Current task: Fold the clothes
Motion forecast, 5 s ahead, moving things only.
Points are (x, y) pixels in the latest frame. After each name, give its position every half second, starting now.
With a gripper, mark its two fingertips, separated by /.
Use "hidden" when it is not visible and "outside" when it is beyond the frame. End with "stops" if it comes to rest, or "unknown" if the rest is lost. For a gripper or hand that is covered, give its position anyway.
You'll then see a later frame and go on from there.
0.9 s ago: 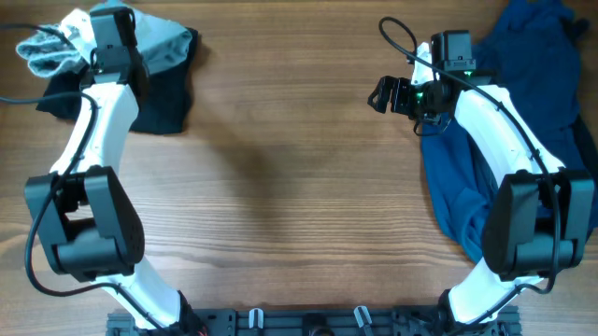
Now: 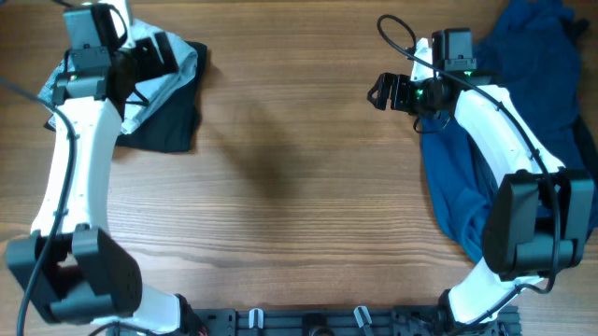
robot's left gripper: (127, 58)/(174, 49) (149, 53)/(194, 52) (149, 53)/(194, 52) (149, 53)/(194, 52) (149, 53)/(194, 52) (149, 53)/(194, 52) (149, 53)/(194, 52) (138, 45)/(188, 46) (165, 126)/(218, 139) (176, 170)/(224, 181) (174, 175)/(222, 185)
robot's right gripper: (370, 96)/(407, 103) (386, 51)/(436, 45) (387, 46)/(434, 48) (484, 53)/(560, 45) (434, 156)/(490, 150) (424, 172)/(475, 166) stops

